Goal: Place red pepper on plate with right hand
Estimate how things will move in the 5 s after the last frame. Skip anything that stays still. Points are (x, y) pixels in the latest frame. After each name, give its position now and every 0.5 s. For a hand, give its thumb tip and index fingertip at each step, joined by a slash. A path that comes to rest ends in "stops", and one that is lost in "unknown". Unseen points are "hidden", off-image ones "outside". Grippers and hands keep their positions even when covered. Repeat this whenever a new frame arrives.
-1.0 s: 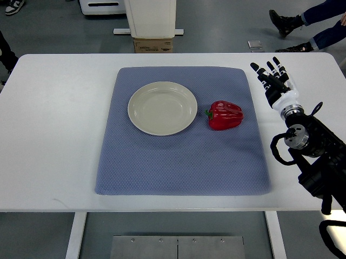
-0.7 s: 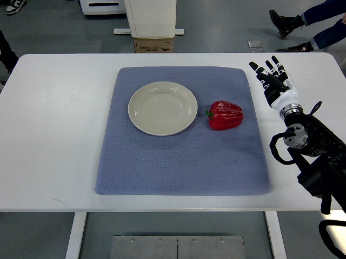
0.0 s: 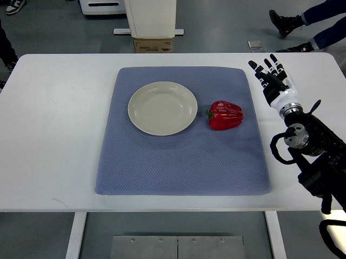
right robot hand: (259, 73)/(249, 62) (260, 72)/(250, 60) (262, 71)/(252, 59) (254, 67)/(245, 58) (245, 67)/(239, 54) (229, 77)/(237, 40) (223, 94)/(223, 49) (224, 114)/(214, 70) (223, 125)/(209, 81) (223, 130)/(208, 93) (224, 129)/(209, 100)

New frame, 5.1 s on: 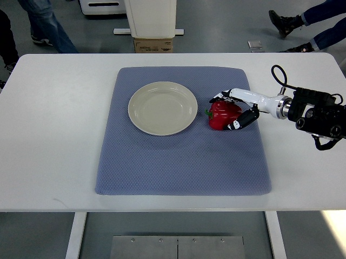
red bell pepper: (224, 115) (221, 107) (201, 93) (185, 91) (171, 92) (166, 102) (167, 111) (169, 112) stops
right robot hand: (224, 128)/(210, 101) (219, 119)/(208, 93) (198, 106)/(188, 79) (181, 104)/(172, 77) (167, 105)/(158, 77) (162, 115)/(153, 87) (161, 119)/(154, 89) (160, 111)/(154, 71) (159, 102)/(156, 54) (174, 74)/(188, 31) (207, 59)/(232, 29)

